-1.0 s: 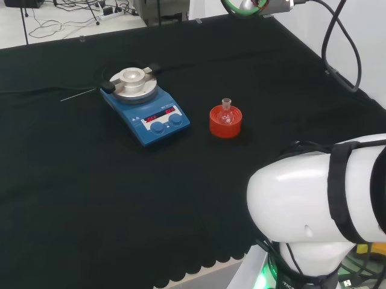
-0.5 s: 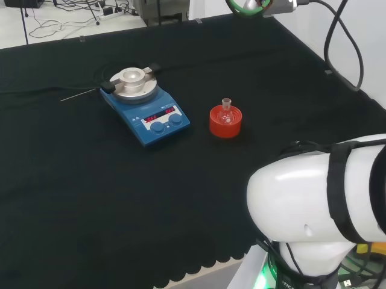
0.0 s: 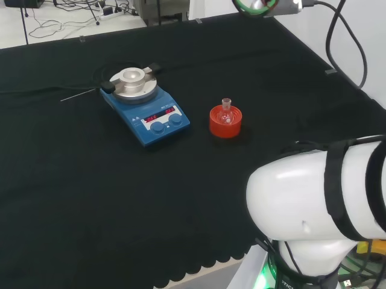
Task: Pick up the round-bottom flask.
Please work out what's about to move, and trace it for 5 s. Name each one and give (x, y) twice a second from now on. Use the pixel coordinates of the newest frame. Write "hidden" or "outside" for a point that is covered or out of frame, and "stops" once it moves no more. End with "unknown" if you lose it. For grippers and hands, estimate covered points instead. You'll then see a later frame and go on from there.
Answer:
robot's hand: outside outside (227, 23) (221, 62) (224, 76) (225, 91) (226, 98) (227, 101) (227, 104) stops

